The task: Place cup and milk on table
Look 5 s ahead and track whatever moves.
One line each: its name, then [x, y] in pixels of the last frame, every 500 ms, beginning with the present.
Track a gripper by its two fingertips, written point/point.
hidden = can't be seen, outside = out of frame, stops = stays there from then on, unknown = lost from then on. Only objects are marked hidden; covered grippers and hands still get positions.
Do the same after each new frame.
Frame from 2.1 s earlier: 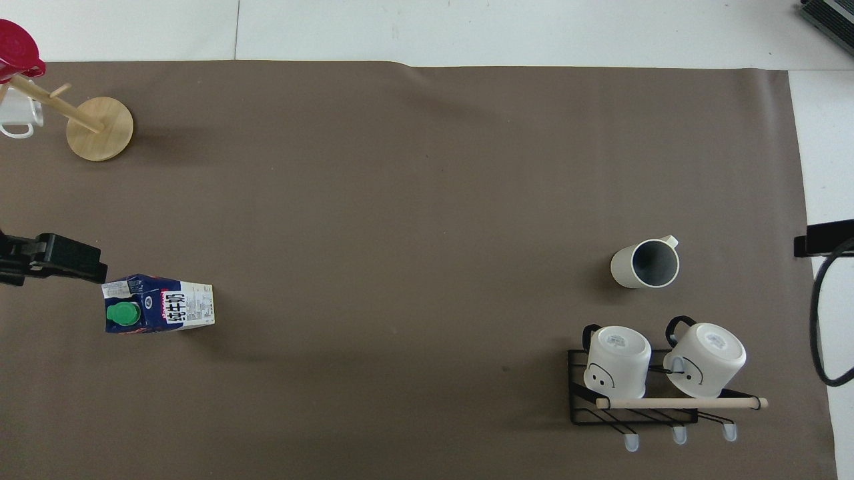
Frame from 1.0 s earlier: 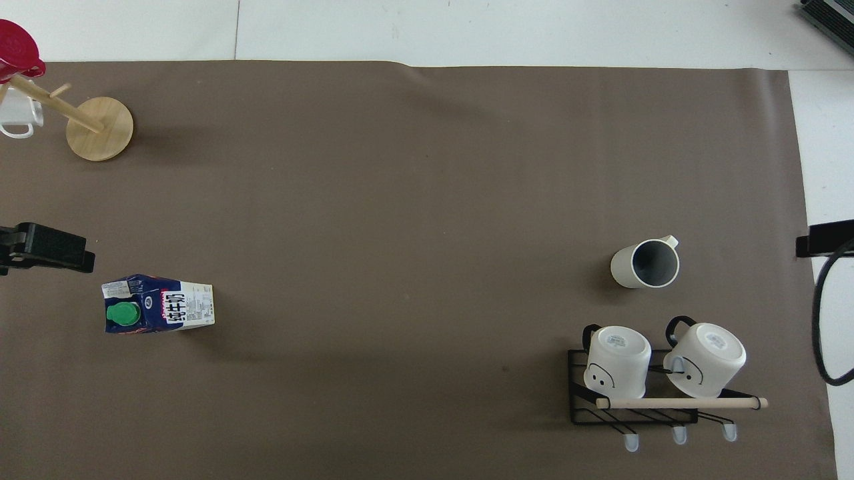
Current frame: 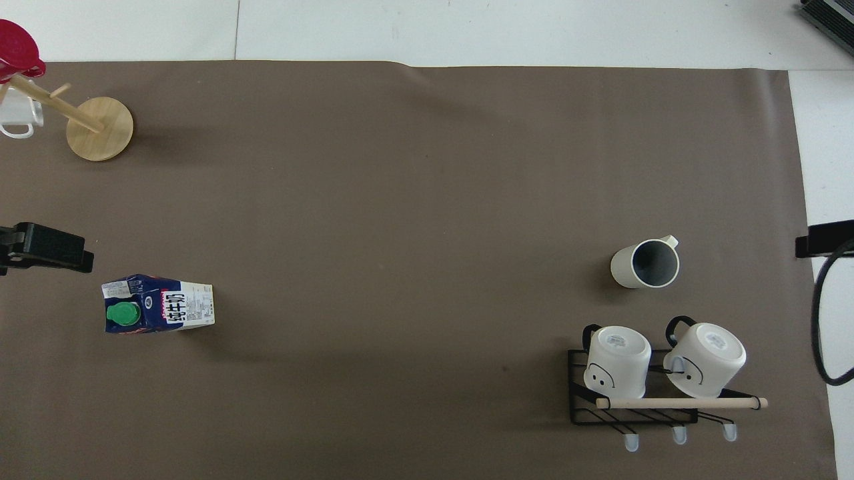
white cup with dark interior: [646, 263] [646, 263] [646, 263] [646, 263] [646, 263] [646, 263] [646, 263] [646, 263] [648, 261] [656, 253] [663, 236]
robot's right gripper: outside/[803, 246] outside/[803, 248] outside/[784, 261] [793, 257]/[725, 252] [698, 236]/[639, 232] [657, 249]/[605, 245] [646, 255]/[597, 251] [640, 256]/[604, 253] [631, 254]/[629, 254] [635, 240]/[633, 240] [633, 221]/[631, 221]

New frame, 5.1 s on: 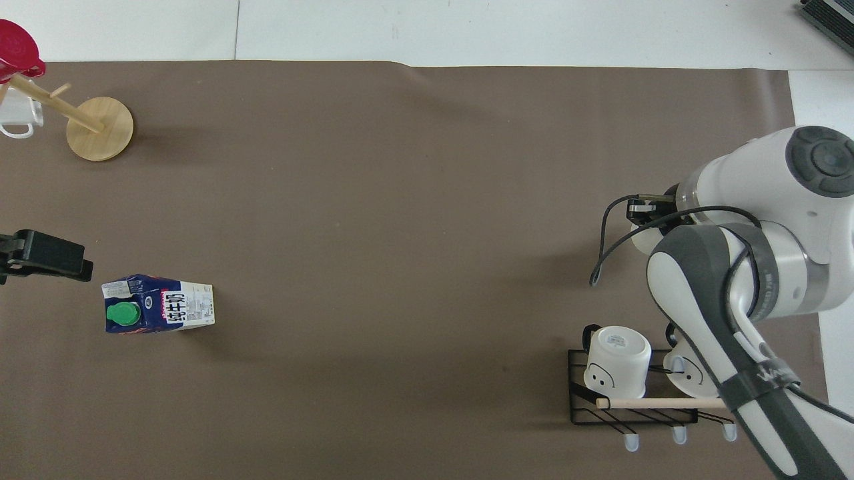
white cup with dark interior: [664, 232] [559, 255] hidden hidden hidden hidden hidden [452, 271] stops
blue milk carton: [159, 304] [159, 304] [159, 304] [159, 304] [159, 304] [159, 304] [159, 304] [154, 302] [151, 298] [157, 296] [181, 297]
robot's left gripper: [81, 271]/outside [115, 288]/[41, 292] [140, 294]/[74, 296] [150, 297]/[88, 297] [168, 300]/[110, 300] [159, 299]/[103, 300] [154, 300]/[108, 301] [150, 302]/[116, 302] [141, 294]/[112, 295] [137, 294]/[109, 295] [189, 295]/[159, 297]
robot's right gripper: [615, 223]/[612, 222] [525, 250]/[523, 250] [472, 267]/[469, 266] [440, 279]/[437, 279] [436, 272]/[434, 272] [436, 269]/[434, 269] [443, 269]/[423, 262] [475, 259]/[423, 246] [528, 251]/[471, 242] [619, 254]/[558, 248] [693, 270]/[630, 262]

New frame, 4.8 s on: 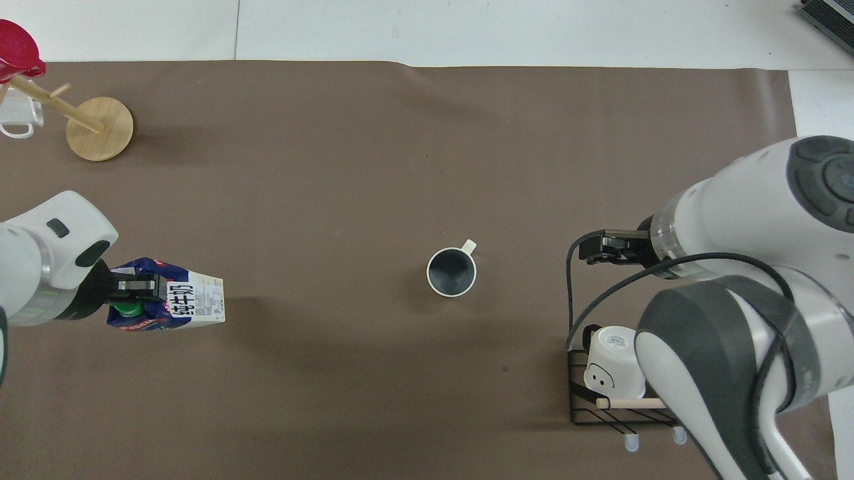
blue milk carton: [166, 296] [198, 299] [273, 301] [323, 290] [366, 277] stops
robot's left gripper: [153, 293]/[124, 295] [239, 301]/[209, 304] [289, 290]/[258, 293] [346, 274]/[317, 279] [373, 269]/[347, 274] [372, 269]/[346, 273] [376, 270]/[340, 276] [380, 268]/[322, 279] [300, 263]/[228, 267] [163, 243]/[85, 239] [124, 242]/[45, 242]
robot's right gripper: [659, 264]/[596, 257] [725, 274]/[663, 266] [788, 275]/[728, 269] [829, 231]/[761, 225] outside/[804, 216] outside/[777, 231] outside/[775, 240] [852, 247]/[773, 244] stops

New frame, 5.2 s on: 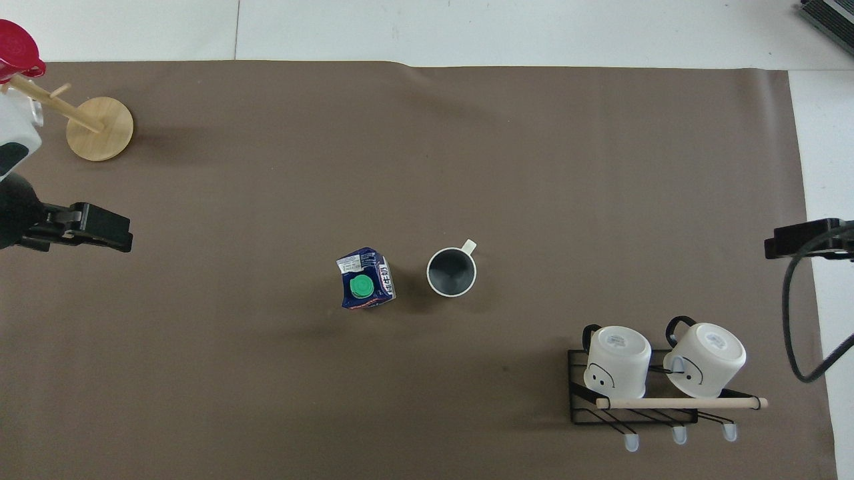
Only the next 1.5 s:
robot's left gripper: [123, 242]/[44, 242] [119, 241]/[39, 242] [119, 242]/[39, 242] [95, 253]/[13, 252]

